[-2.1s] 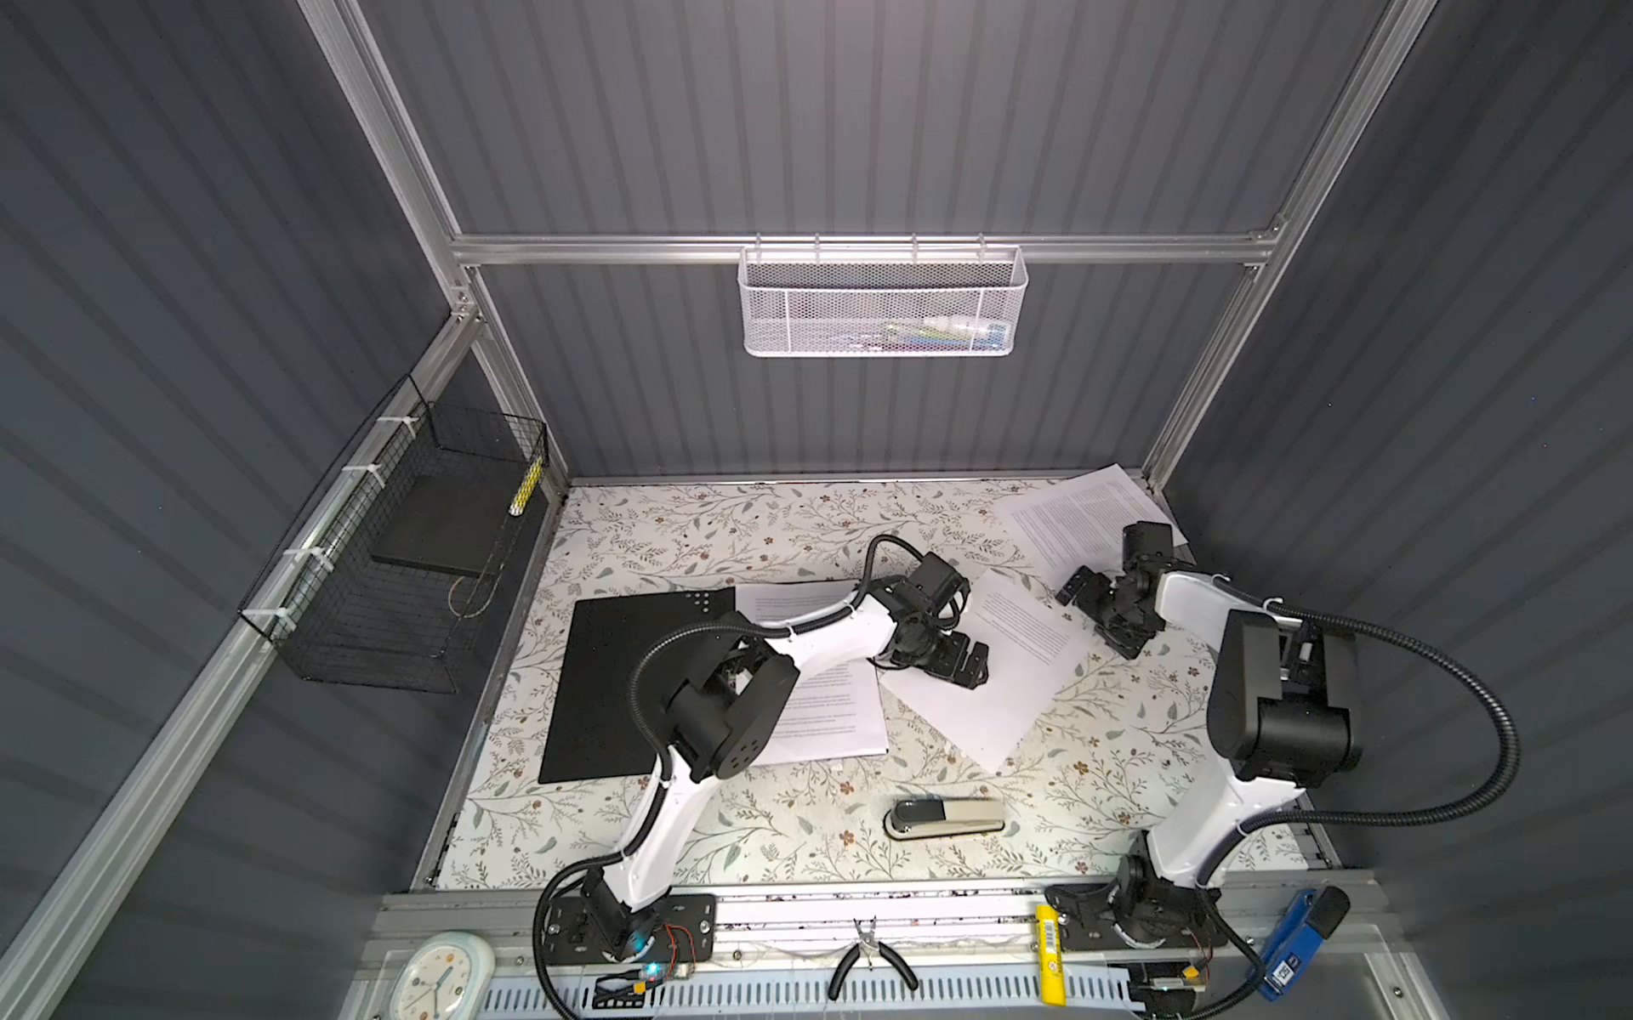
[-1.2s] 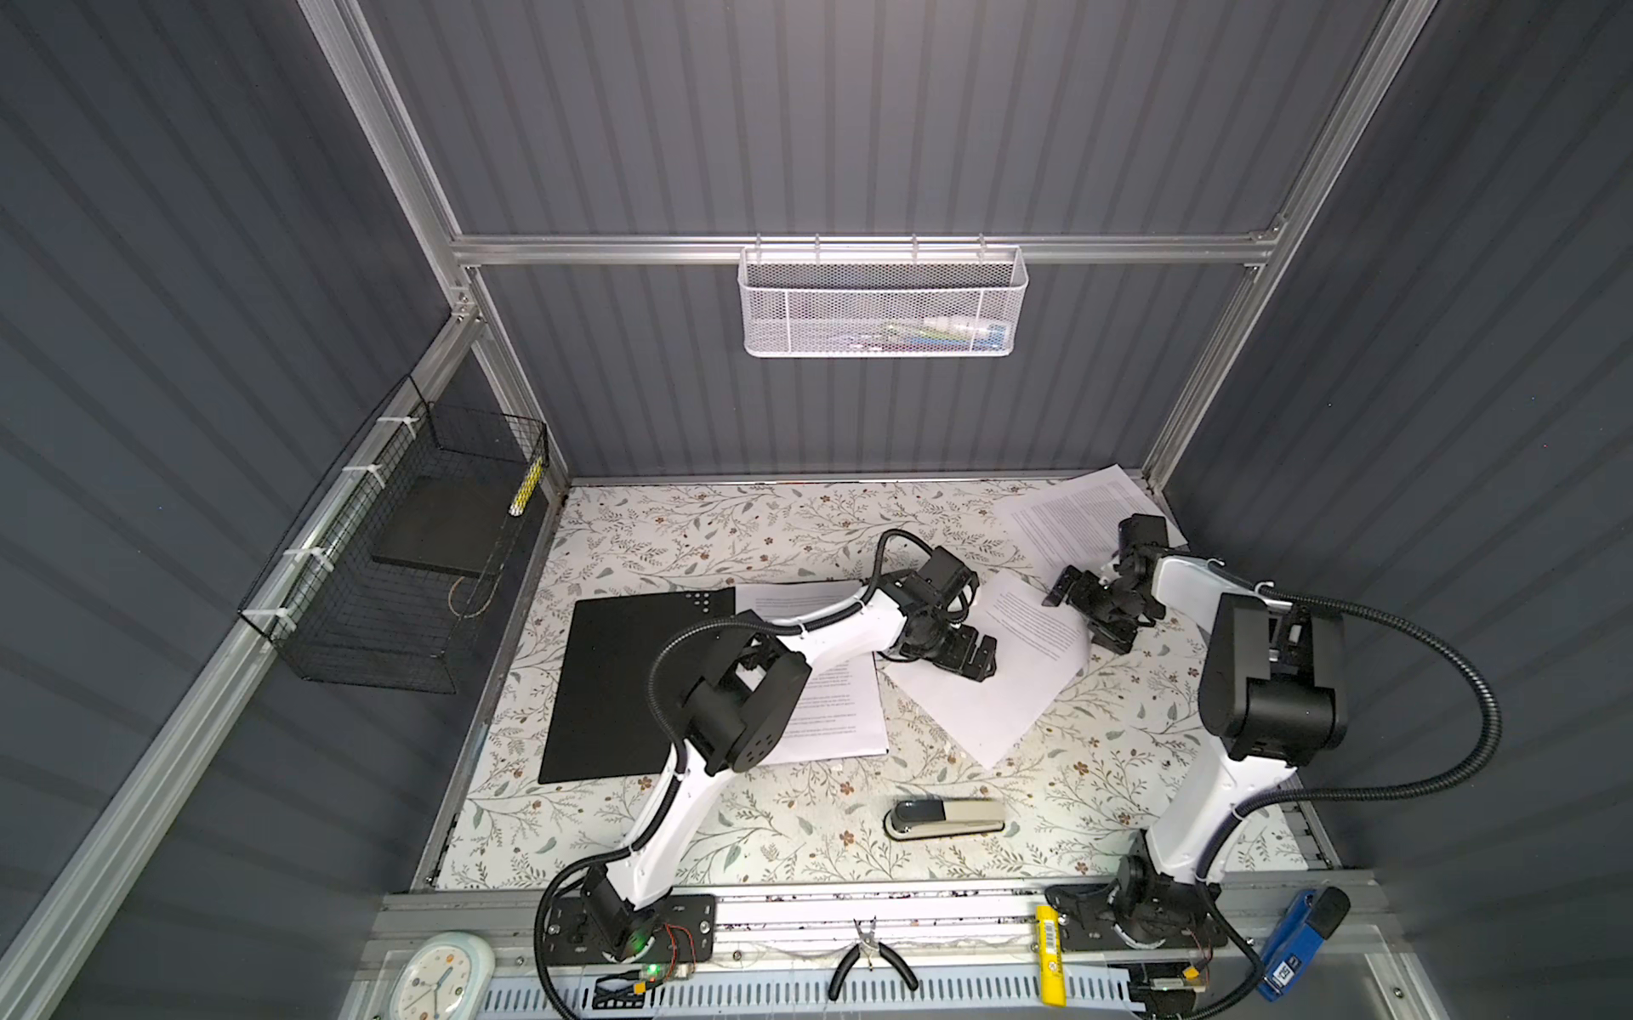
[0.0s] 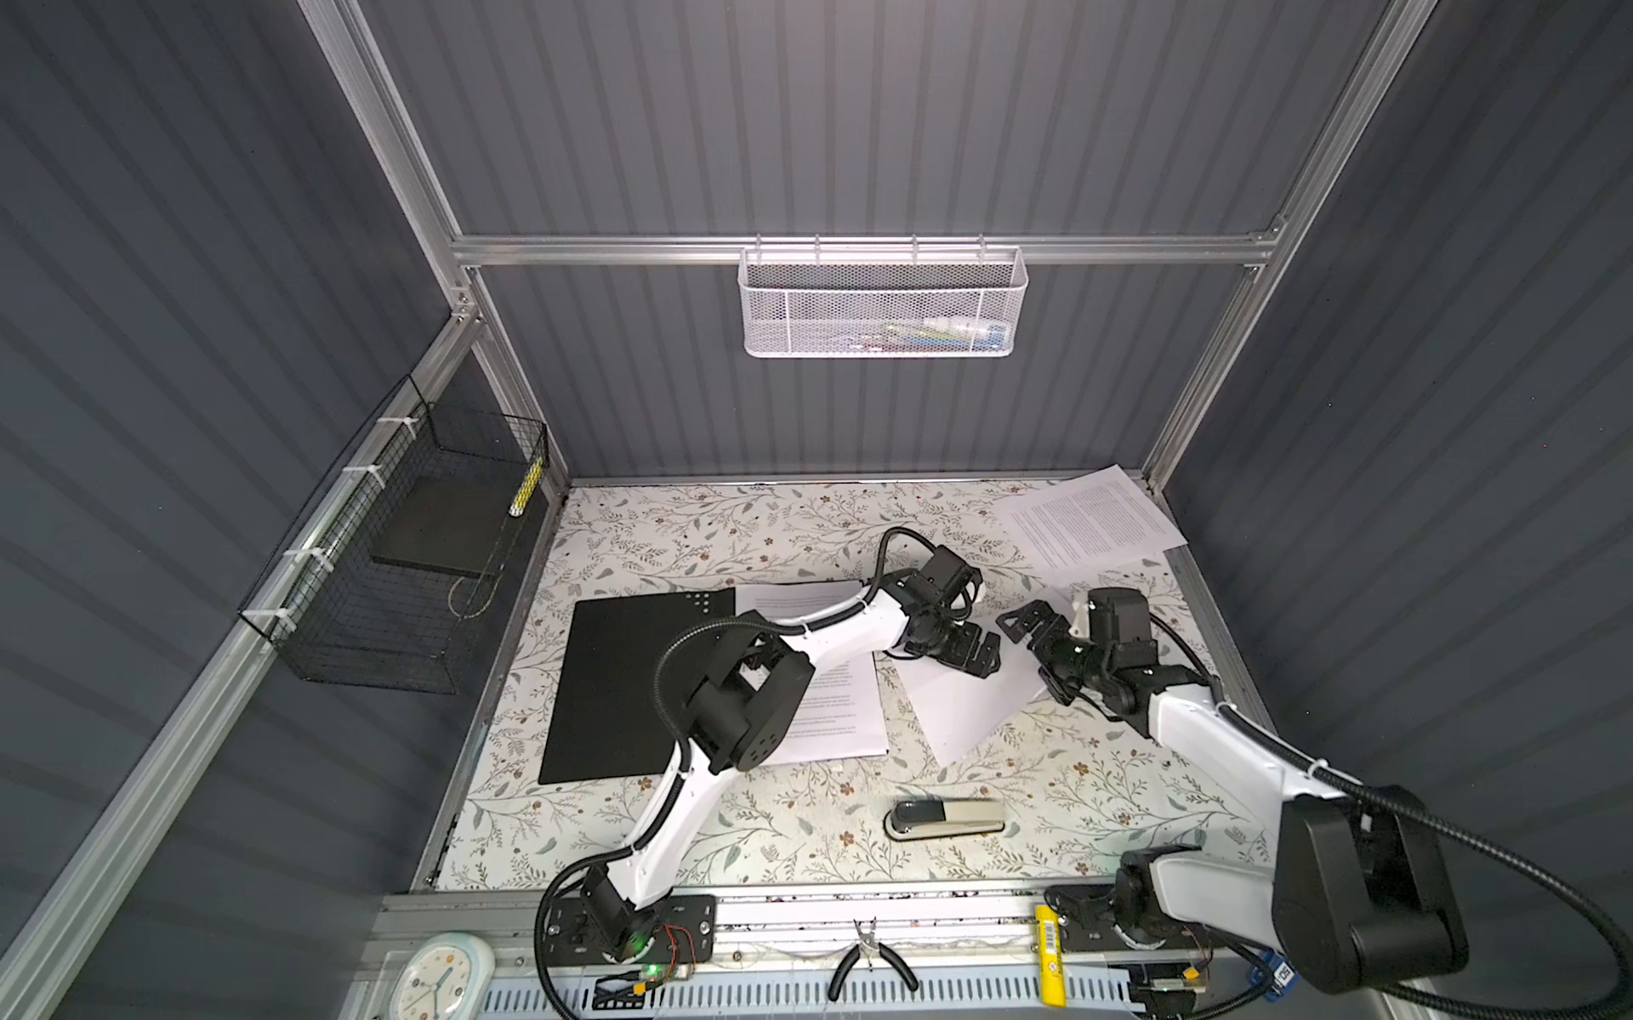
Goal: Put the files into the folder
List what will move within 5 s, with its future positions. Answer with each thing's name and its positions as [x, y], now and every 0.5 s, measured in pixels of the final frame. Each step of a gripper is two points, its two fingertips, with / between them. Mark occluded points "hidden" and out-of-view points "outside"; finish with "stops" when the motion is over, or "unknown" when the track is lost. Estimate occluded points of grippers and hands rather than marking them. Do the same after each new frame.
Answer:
white paper sheet: [980, 666] [985, 671] [987, 671] [987, 671] [987, 671] [990, 671] [994, 669] [1003, 654] [946, 585] [847, 567] [835, 612]
robot's left gripper: [946, 652]/[998, 669] [948, 650]/[999, 666] [949, 649]/[1001, 662] [951, 649]/[1002, 661] [952, 649]/[1003, 659] [954, 649]/[1004, 659] [954, 649]/[1004, 658] [963, 638]/[1013, 646] [896, 533]/[955, 552] [760, 565]/[832, 589] [736, 593]/[808, 620]
robot's right gripper: [1000, 619]/[1033, 664] [1015, 646]/[1038, 684] [1020, 652]/[1033, 680] [1017, 673]/[1024, 692] [1012, 677]/[1017, 691] [1017, 675]/[1022, 691] [1022, 684]/[1024, 691] [1027, 674]/[1028, 676] [982, 543]/[984, 544] [866, 546]/[867, 546] [867, 624]/[869, 624]

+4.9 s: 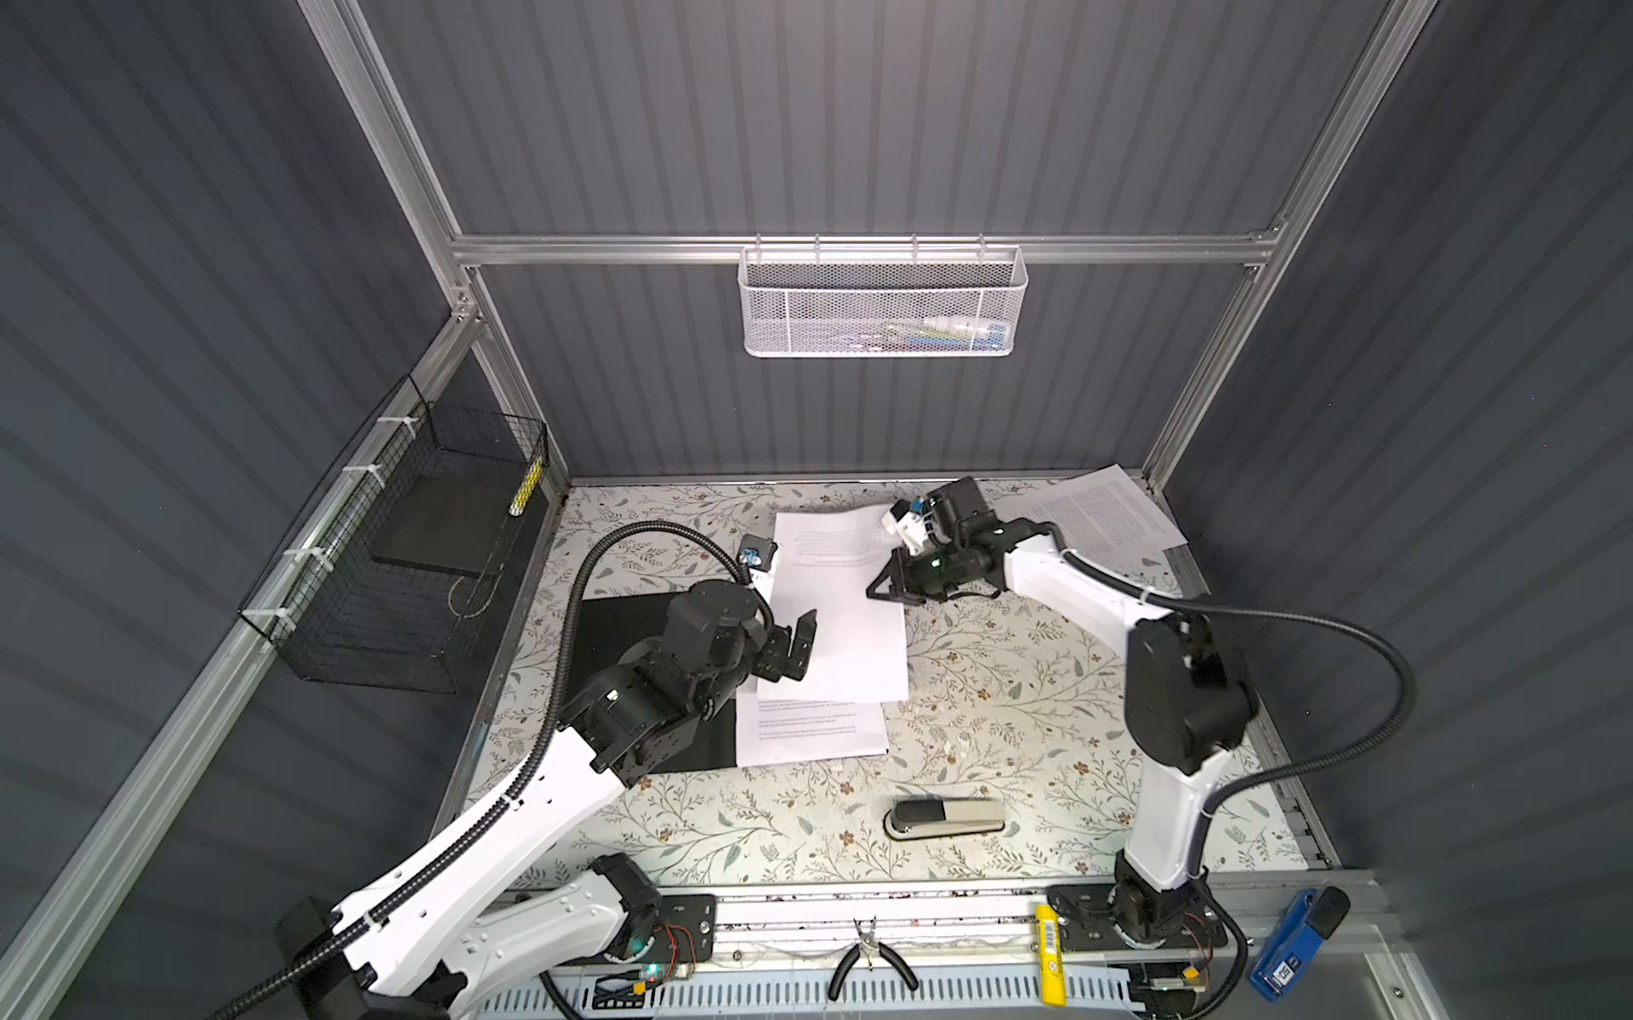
white paper sheet: [837, 602] [825, 652] [812, 665] stops
robot's left gripper: [741, 589]/[813, 615] [732, 619]/[801, 647] [740, 630]/[805, 659] [747, 636]/[810, 666] stops
robot's right gripper: [866, 596]/[868, 596] [860, 640]/[861, 640] [835, 644]/[837, 644] [830, 648]/[831, 648] [826, 649]/[827, 649] [823, 649]/[825, 649] [820, 651]/[829, 652] [819, 638]/[865, 639] [958, 563]/[1008, 583] [1019, 534]/[1060, 567] [1019, 532]/[1057, 568]

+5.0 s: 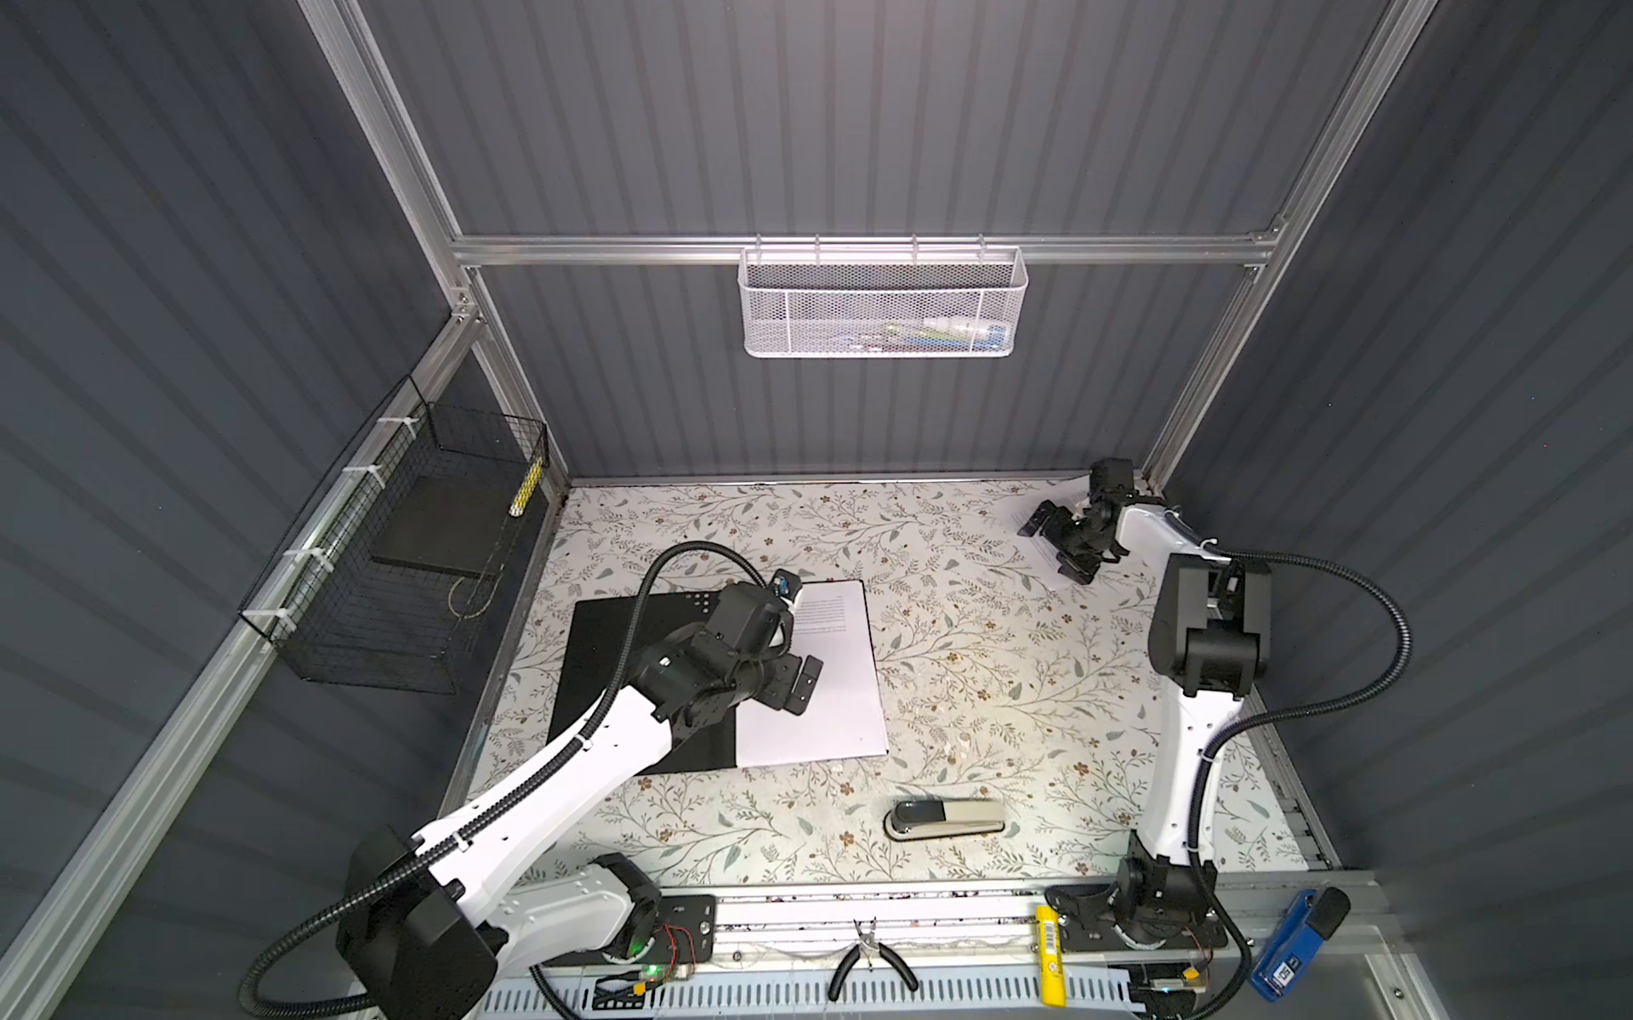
printed white paper sheet: [1095, 523] [1089, 526] [1085, 530] [1089, 531] [1083, 556] [1066, 601] [1037, 633] [1038, 637] [1038, 637] [1029, 637] [1013, 637]
robot's left gripper: [749, 641]/[812, 670] [750, 641]/[812, 670] [751, 639]/[814, 668] [750, 639]/[813, 667] [747, 634]/[810, 663] [759, 624]/[823, 650] [854, 621]/[911, 641] [972, 635]/[1022, 658] [972, 628]/[1020, 650] [944, 629]/[996, 647] [931, 634]/[984, 649]
robot's right gripper: [1018, 532]/[1056, 568] [1002, 562]/[1040, 600] [1007, 540]/[1051, 574] [1011, 543]/[1058, 571] [1008, 563]/[1053, 596] [968, 628]/[1017, 660] [1016, 633]/[1057, 673] [1079, 631]/[1109, 682] [1081, 633]/[1111, 684] [1096, 606]/[1129, 657] [1090, 597]/[1125, 646]

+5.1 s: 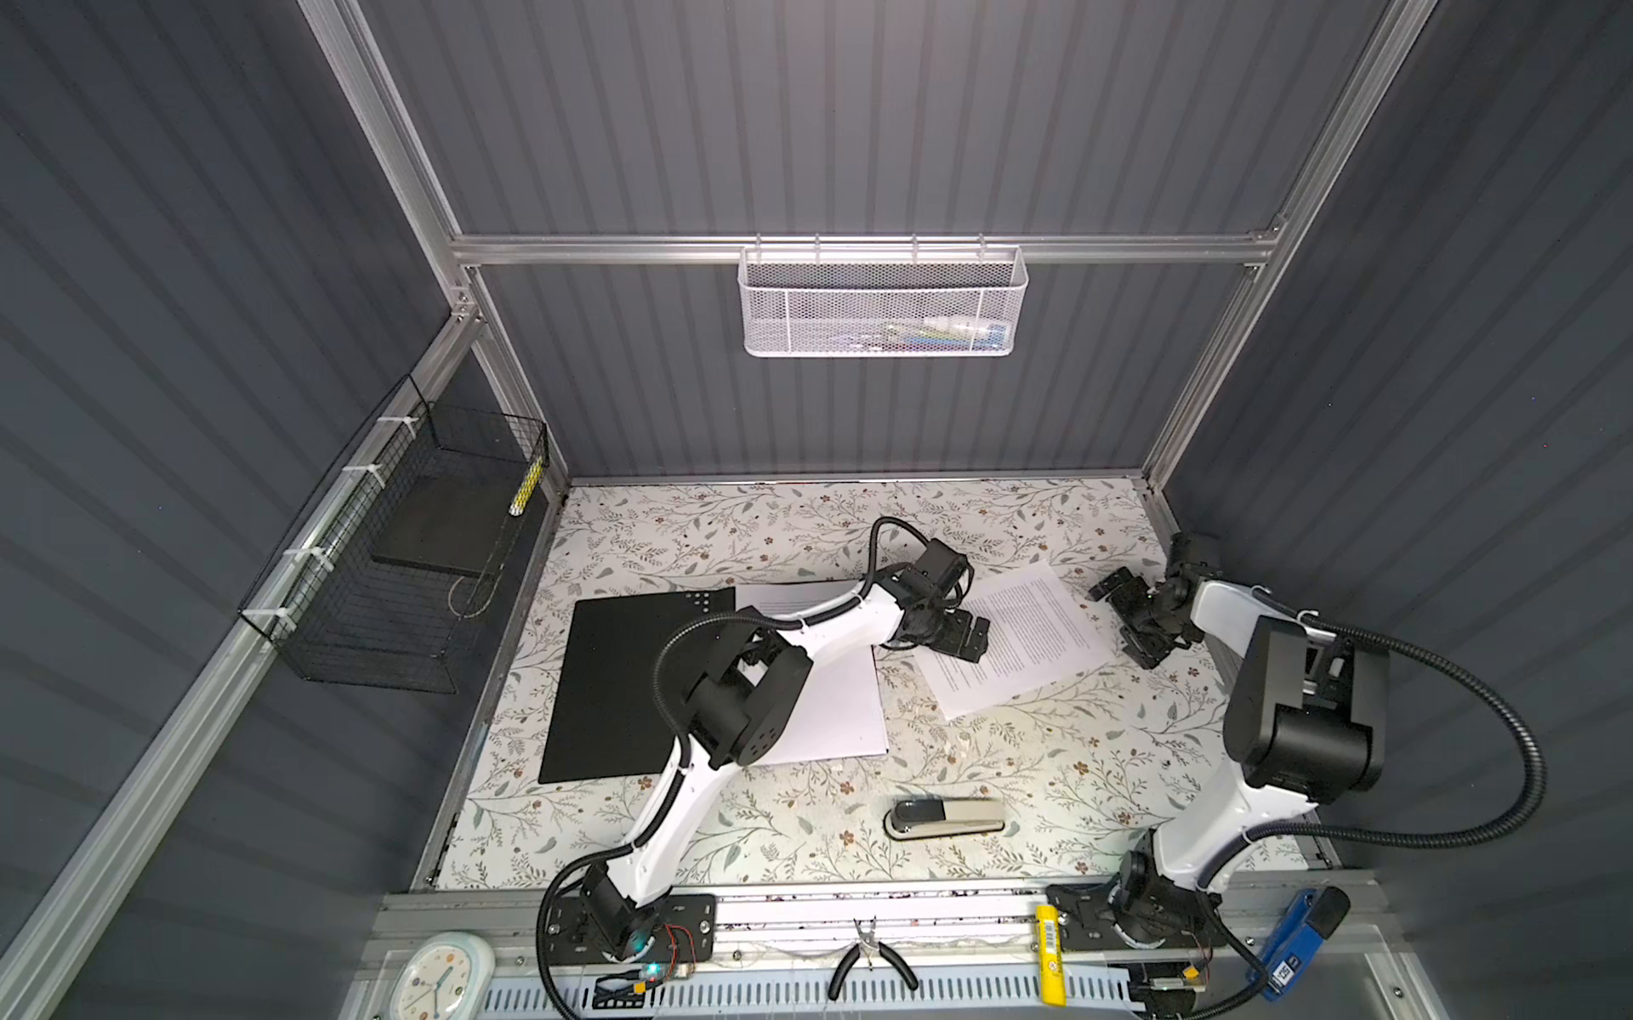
printed white paper sheet: [1011, 637] [1003, 634] [996, 631] [994, 628] [997, 625] [1003, 623] [990, 616] [901, 583] [827, 602] [818, 665] [814, 661]
robot's left gripper: [931, 634]/[984, 649] [929, 633]/[983, 647] [933, 633]/[986, 647] [937, 630]/[989, 643] [938, 629]/[990, 642] [939, 629]/[991, 641] [948, 626]/[999, 638] [835, 547]/[902, 565] [702, 610]/[778, 629] [718, 629]/[787, 655] [731, 643]/[796, 670]
robot's right gripper: [1087, 598]/[1122, 648] [1078, 602]/[1111, 653] [1048, 594]/[1077, 645] [1018, 587]/[1035, 637] [1011, 602]/[1022, 641] [1017, 644]/[1019, 657] [1029, 632]/[1030, 634] [926, 529]/[928, 530] [868, 596]/[869, 596] [857, 653]/[858, 654] [842, 644]/[844, 644]

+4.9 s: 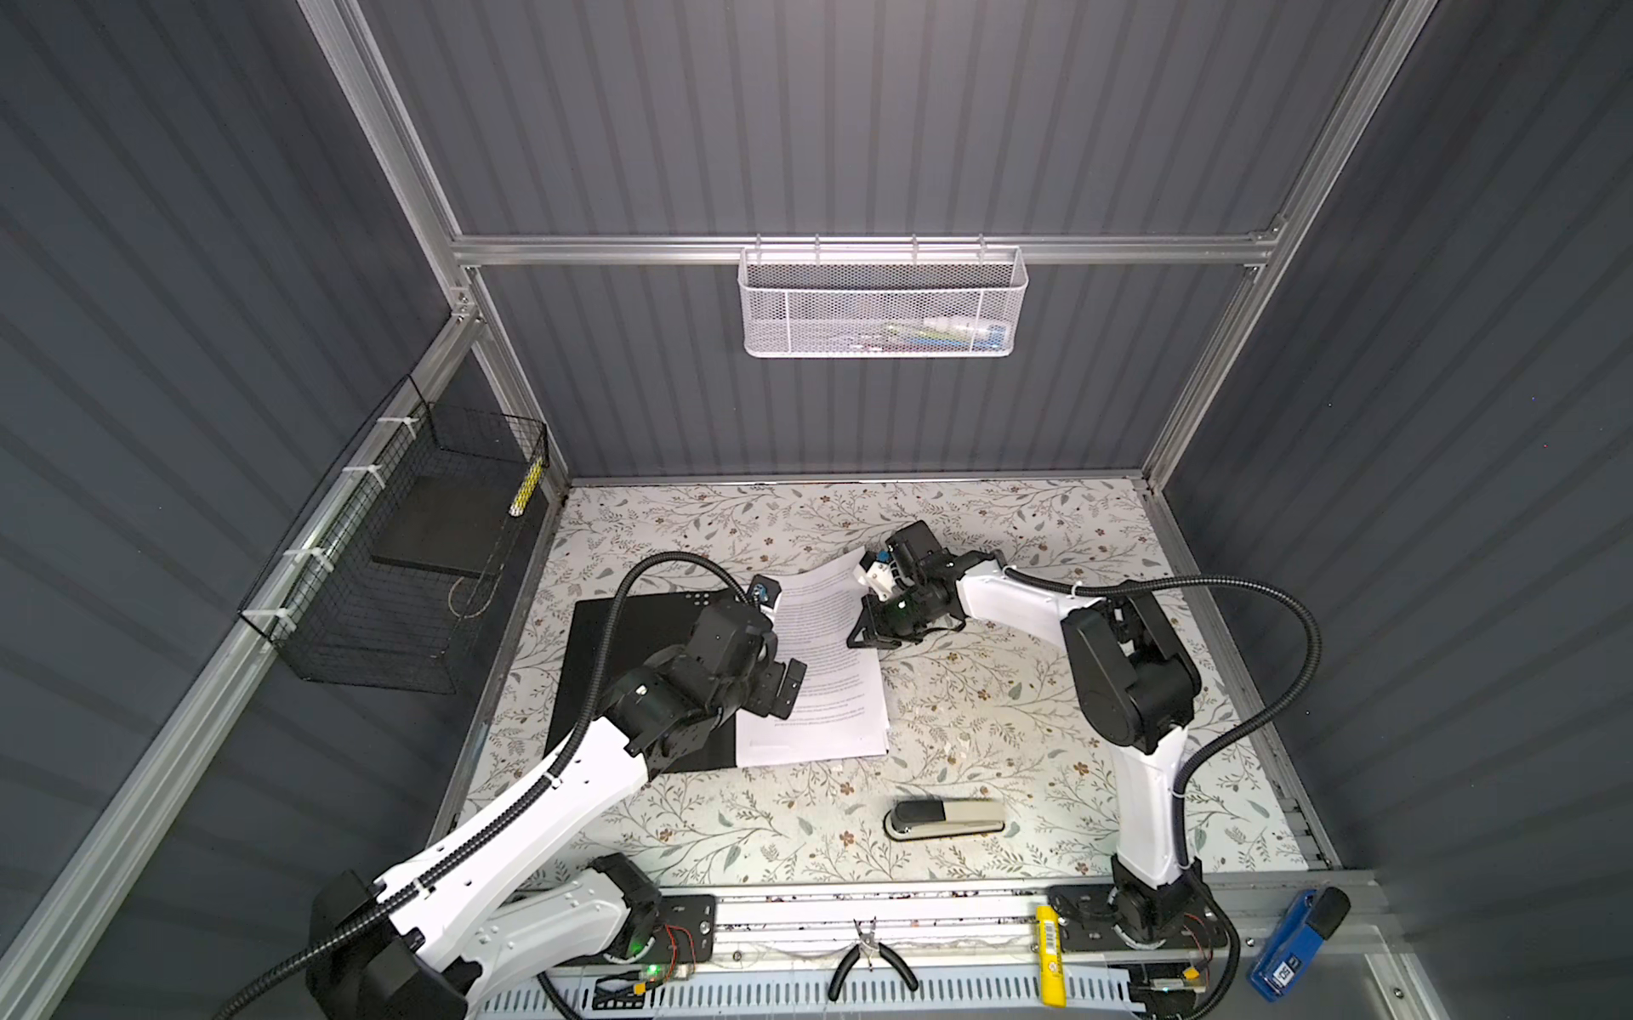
printed white paper sheet: [814, 660] [813, 662] [812, 663] [811, 663] [811, 666] [810, 667] [809, 670] [809, 671] [822, 666] [854, 652] [891, 637]
open black folder: [717, 676] [717, 676] [717, 676] [717, 676] [717, 676] [717, 676] [717, 676] [717, 676] [732, 672] [767, 663] [807, 653]
robot's left gripper: [728, 640]/[794, 666] [732, 646]/[796, 673] [731, 647]/[796, 674] [732, 647]/[796, 674] [733, 647]/[797, 674] [733, 649]/[798, 675] [724, 676]/[788, 676] [720, 678]/[779, 667] [738, 671]/[794, 660] [797, 657]/[851, 650] [832, 641]/[884, 634]
robot's right gripper: [846, 644]/[848, 645] [837, 652]/[838, 652] [833, 655]/[835, 656] [830, 654]/[831, 654] [826, 657]/[829, 657] [822, 656]/[842, 658] [847, 638]/[893, 644] [868, 646]/[910, 659] [867, 636]/[907, 652] [914, 611]/[951, 639] [966, 607]/[1005, 642]

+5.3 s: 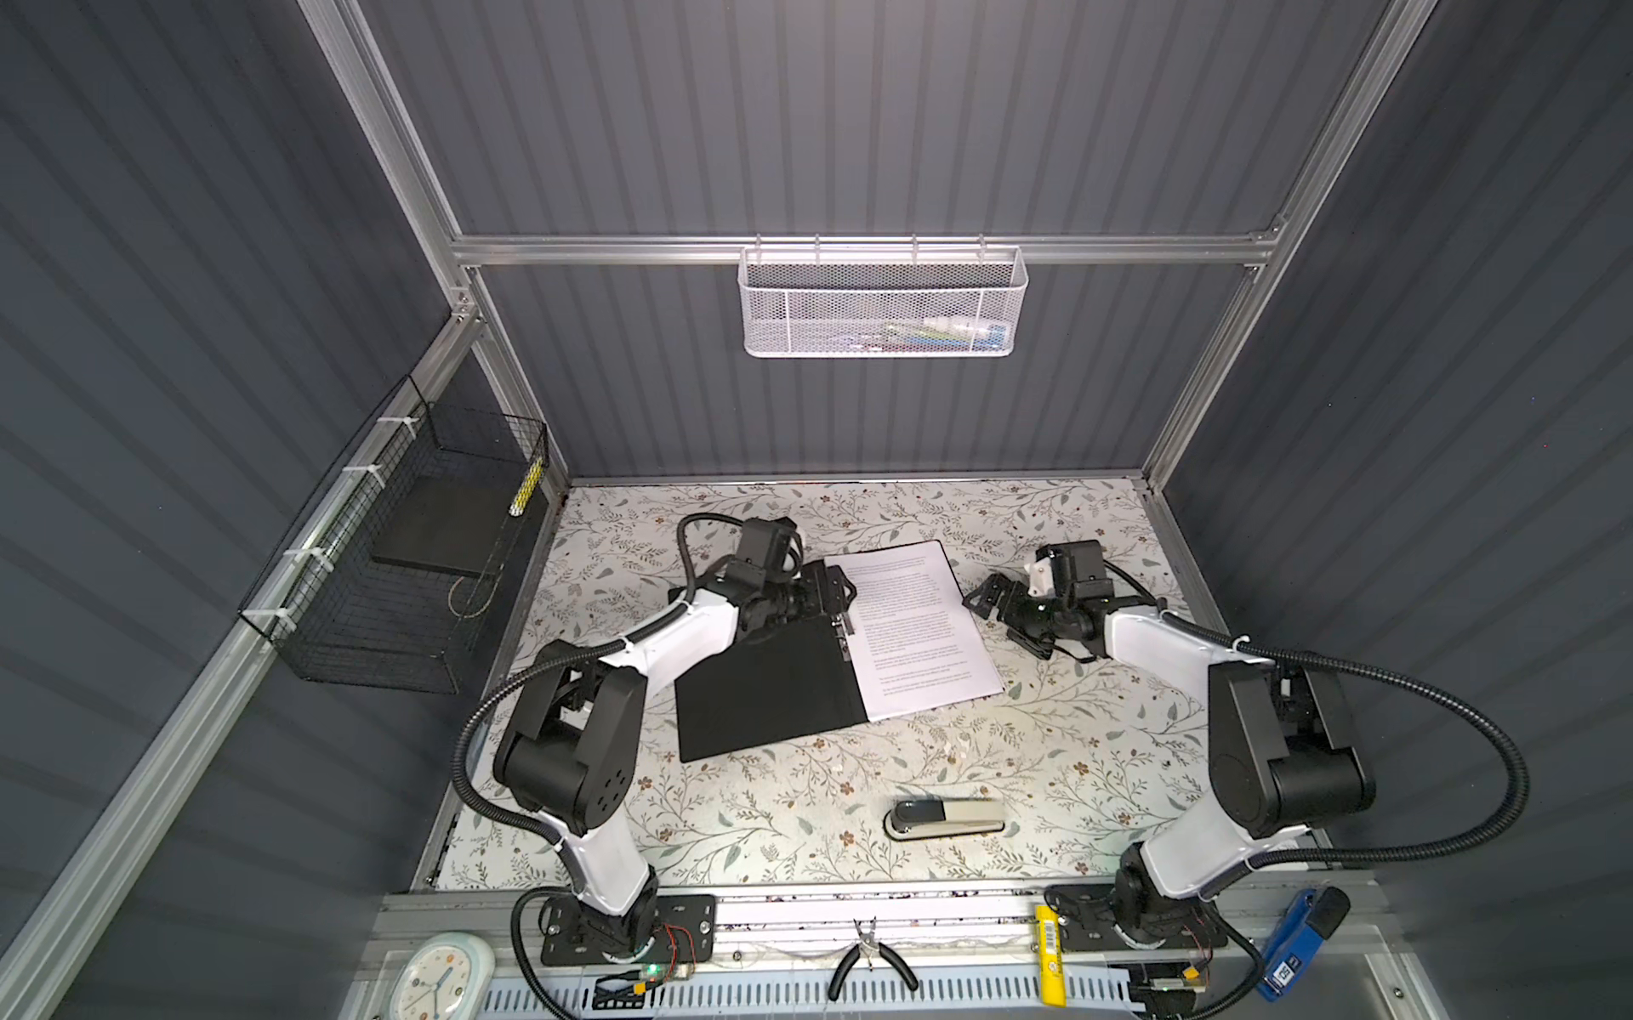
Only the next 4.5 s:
robot's left gripper: [803, 605]/[853, 592] [819, 597]/[855, 579] [834, 589]/[864, 572] [843, 587]/[868, 569] [866, 603]/[893, 589] [804, 584]/[850, 578] [743, 682]/[794, 662] [744, 705]/[793, 683] stops
robot's right gripper: [963, 602]/[1005, 632] [934, 613]/[975, 637] [932, 614]/[971, 638] [929, 614]/[968, 639] [966, 590]/[1001, 621] [959, 582]/[986, 618] [859, 609]/[877, 634] [840, 615]/[848, 629] stops

